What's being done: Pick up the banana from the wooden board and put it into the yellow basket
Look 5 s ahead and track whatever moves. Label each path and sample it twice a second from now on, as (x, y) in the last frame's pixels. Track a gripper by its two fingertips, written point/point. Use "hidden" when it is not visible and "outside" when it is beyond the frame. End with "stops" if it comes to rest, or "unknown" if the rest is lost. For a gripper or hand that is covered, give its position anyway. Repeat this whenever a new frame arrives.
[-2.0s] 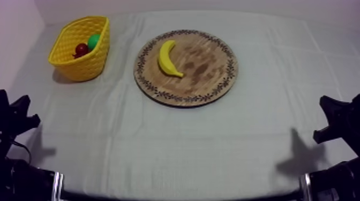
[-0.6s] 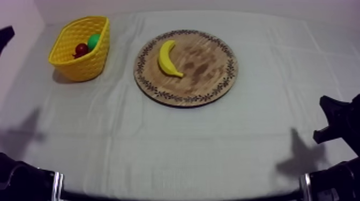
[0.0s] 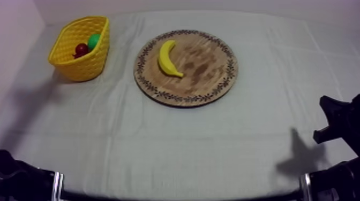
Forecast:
yellow banana: (166, 59) (166, 59) (166, 59) (166, 59) (166, 59) (166, 59) (166, 59) (166, 59) (166, 59) (167, 58) (159, 46)
robot's left gripper: outside outside outside (160, 3)/(161, 3) (146, 9)/(177, 10) (139, 29)/(170, 30) (142, 54)/(170, 55) (146, 55)/(170, 55) (150, 55)/(172, 55) (160, 57)/(172, 59) (156, 47)/(167, 48)

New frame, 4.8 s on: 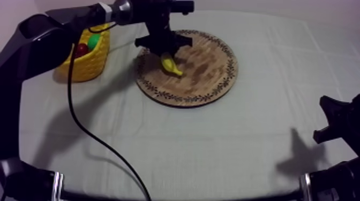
yellow banana: (168, 57) (145, 30) (104, 20) (62, 11) (72, 28) (76, 31) (80, 36) (84, 43) (88, 49) stops
robot's left gripper: (160, 54)/(171, 56) (140, 28)/(151, 29) (83, 3)/(94, 3) (59, 2)/(70, 2) (72, 24)/(82, 24) (74, 29)/(83, 29) (68, 27)/(90, 25) (61, 18)/(82, 16) outside outside (5, 45)/(5, 45)

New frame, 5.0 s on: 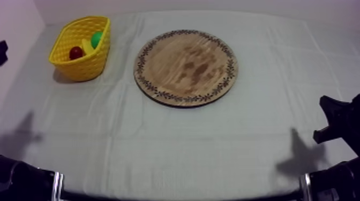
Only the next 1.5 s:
robot's left gripper: (5, 45)/(5, 45) (15, 81)/(16, 81) (29, 94)/(29, 94) (33, 98)/(33, 98)

